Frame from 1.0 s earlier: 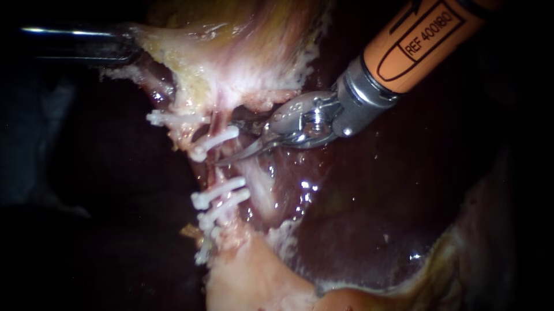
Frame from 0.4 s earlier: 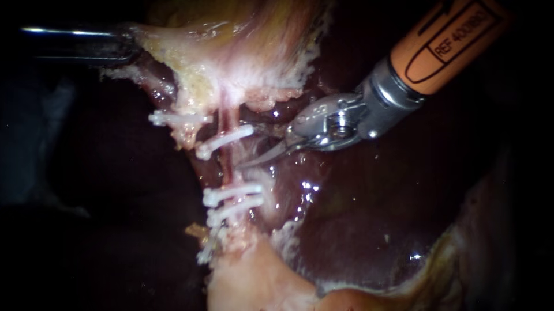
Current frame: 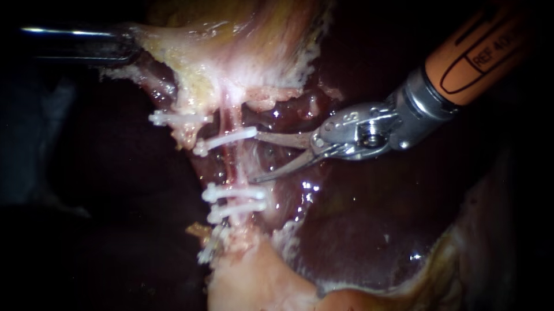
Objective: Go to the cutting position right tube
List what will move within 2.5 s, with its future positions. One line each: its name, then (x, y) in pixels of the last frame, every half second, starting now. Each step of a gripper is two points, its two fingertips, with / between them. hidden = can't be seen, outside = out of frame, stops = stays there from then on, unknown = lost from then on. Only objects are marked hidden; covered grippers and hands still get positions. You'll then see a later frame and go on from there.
right gripper (scissors): (249, 135)/(250, 181) (238, 146)/(235, 191) (220, 156)/(217, 198) (186, 159)/(187, 199) (178, 166)/(180, 207) (177, 172)/(184, 215)

